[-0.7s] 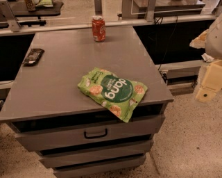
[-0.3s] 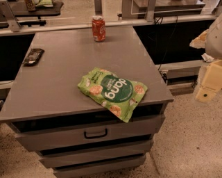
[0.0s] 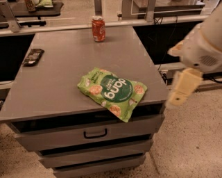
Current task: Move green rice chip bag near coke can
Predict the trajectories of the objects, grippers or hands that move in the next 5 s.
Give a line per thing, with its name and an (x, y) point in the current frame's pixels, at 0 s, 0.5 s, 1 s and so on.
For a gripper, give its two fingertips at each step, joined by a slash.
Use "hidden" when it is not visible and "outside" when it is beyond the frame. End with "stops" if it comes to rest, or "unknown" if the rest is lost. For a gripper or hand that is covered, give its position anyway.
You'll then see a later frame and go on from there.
green rice chip bag: (113, 92) (113, 92) (113, 92) (112, 91) (115, 86) (120, 79) (126, 72) (127, 63) (131, 55) (133, 50) (131, 47)
robot gripper with yellow fingers: (169, 106)/(168, 52) (140, 105)/(143, 58) (119, 104)/(125, 64) (110, 99)/(115, 73) (111, 91)/(115, 73) (117, 81)/(120, 68) (123, 71)/(126, 63) (125, 62)/(128, 56) (128, 54)/(130, 49) (129, 49)/(131, 44) (128, 46)/(130, 42)

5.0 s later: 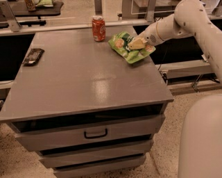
green rice chip bag: (131, 47) (130, 39) (129, 31) (129, 27) (130, 30) (129, 34) (127, 39) (125, 40) stops
robot gripper with yellow fingers: (128, 46)/(130, 42) (127, 38)/(128, 34) (125, 31)/(127, 26) (125, 26)/(127, 22) (126, 29)/(128, 25) (125, 33)/(127, 28) (123, 37)/(125, 33) (118, 46)/(125, 31) (117, 48)/(128, 29) (122, 47)/(136, 24) (135, 47)/(152, 16)

